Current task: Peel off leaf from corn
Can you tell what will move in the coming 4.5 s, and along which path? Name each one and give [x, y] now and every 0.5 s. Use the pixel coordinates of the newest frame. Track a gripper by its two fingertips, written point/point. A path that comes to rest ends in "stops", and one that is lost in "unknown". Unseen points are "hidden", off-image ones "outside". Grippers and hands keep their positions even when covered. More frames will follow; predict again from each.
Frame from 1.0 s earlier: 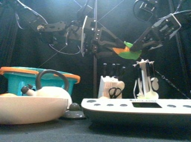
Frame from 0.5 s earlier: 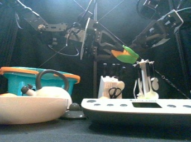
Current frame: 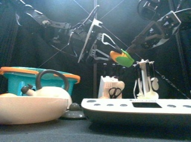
toy corn cob: [122, 59] [125, 55] [125, 55] [125, 54] [125, 56] [124, 57] [124, 58] stops
green corn leaf: [127, 55] [131, 52] [131, 51] [131, 50] [131, 52] [130, 54] [131, 56] [132, 56] [133, 54] [134, 52]
left gripper: [122, 52]/[117, 61] [125, 48]/[120, 57] [125, 48]/[120, 57] [126, 48]/[120, 56] [125, 49]/[119, 57] [124, 51]/[119, 59] [124, 51]/[118, 59] [124, 51]/[119, 59] [124, 52]/[118, 60] [123, 52]/[118, 60]
right gripper: [127, 52]/[126, 50] [131, 49]/[130, 47] [131, 48]/[129, 47] [130, 48]/[129, 47] [130, 49]/[129, 48] [130, 51]/[129, 49] [130, 52]/[128, 50] [129, 54]/[128, 52] [131, 52]/[130, 50] [133, 49]/[132, 47]

